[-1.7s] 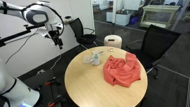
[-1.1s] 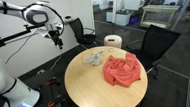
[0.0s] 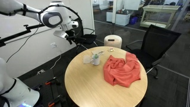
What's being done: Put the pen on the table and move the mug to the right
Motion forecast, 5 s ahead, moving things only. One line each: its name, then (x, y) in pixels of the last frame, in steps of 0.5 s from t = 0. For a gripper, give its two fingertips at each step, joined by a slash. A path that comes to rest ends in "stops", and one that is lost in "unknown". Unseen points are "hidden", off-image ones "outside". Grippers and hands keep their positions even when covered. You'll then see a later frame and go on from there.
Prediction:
gripper: (78, 46)/(72, 44) (79, 47)/(72, 45) (84, 47)/(77, 46) (89, 51)/(82, 50) (93, 52)/(86, 51) (95, 53)/(88, 52) (95, 54)/(90, 53) (95, 55)/(92, 54) (95, 55)/(93, 55) (96, 56)/(94, 55) (97, 57)/(95, 56)

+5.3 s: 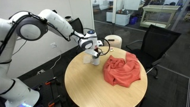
green pen: (96, 58) (96, 58) (96, 58) (96, 58) (96, 58) (95, 56) (94, 52) (92, 48) (89, 51) (88, 57) (88, 66)
gripper: (97, 57)/(95, 56) (97, 57)/(95, 56) (97, 57)/(95, 56) (97, 57)/(96, 56) (97, 56)/(96, 56) (96, 53)/(95, 53) (95, 49)/(94, 49) (92, 44)/(91, 44) (89, 44)/(88, 44) (89, 54)/(89, 53) (89, 63)/(89, 62)

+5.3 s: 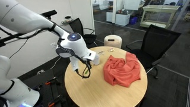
green pen: (88, 70) hidden (97, 81) (99, 83) (99, 87) stops
gripper: (91, 68)/(90, 67) (96, 75)/(96, 74) (100, 80)/(100, 79) (102, 83)/(102, 82) (102, 87)/(102, 83) (106, 81)/(105, 72) (104, 64)/(101, 58) (101, 58)/(97, 52) (100, 58)/(96, 53) (99, 58)/(95, 54) (98, 59)/(94, 55)

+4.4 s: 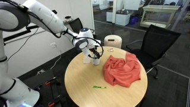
white mug: (96, 60) (96, 60) (96, 60) (96, 60) (96, 60) (95, 60) (95, 60) (91, 62) (86, 65) (84, 67) (84, 68)
gripper: (99, 58)/(95, 54) (98, 59)/(94, 55) (98, 60)/(94, 56) (99, 62)/(95, 57) (99, 62)/(97, 60) (98, 61)/(98, 60) (98, 61)/(97, 61) (94, 62)/(93, 61) (88, 66)/(88, 65) (85, 68)/(85, 68) (85, 69)/(85, 68)

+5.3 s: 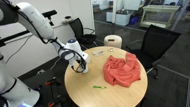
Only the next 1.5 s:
gripper: (85, 69)/(85, 68) (85, 70)/(85, 69) (86, 71)/(85, 68) (87, 68)/(84, 62)

